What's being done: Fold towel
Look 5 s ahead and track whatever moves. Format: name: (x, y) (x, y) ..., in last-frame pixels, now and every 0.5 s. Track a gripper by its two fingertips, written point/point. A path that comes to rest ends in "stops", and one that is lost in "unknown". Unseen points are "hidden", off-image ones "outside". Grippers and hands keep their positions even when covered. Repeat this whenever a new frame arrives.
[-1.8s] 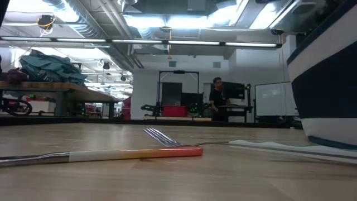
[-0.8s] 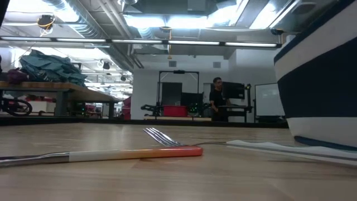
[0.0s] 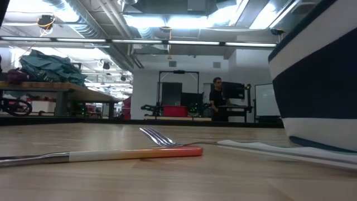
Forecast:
navy and white striped fabric basket: (320, 82) (321, 82) (321, 82) (319, 81) (313, 80) stops
robot's right gripper: outside outside (327, 59)/(329, 59) (313, 123)/(318, 122) (305, 75)/(308, 76) outside outside outside outside/(312, 1) outside outside

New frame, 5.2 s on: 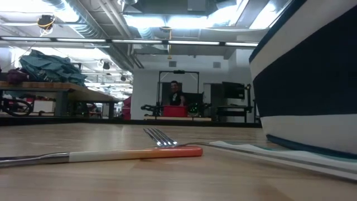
robot's left gripper: outside outside outside outside outside outside outside outside outside (99, 21)/(97, 20) (101, 41)/(99, 40)
robot's right gripper: outside outside outside outside outside outside outside outside outside (314, 9)/(302, 18) (284, 51)/(279, 55)

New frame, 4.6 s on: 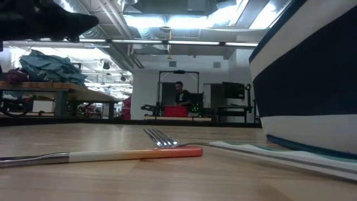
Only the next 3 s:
robot's left gripper: (100, 24)/(99, 23) (100, 45)/(99, 44) (93, 72)/(91, 71) stops
robot's right gripper: (301, 24)/(292, 31) (285, 51)/(280, 55) stops

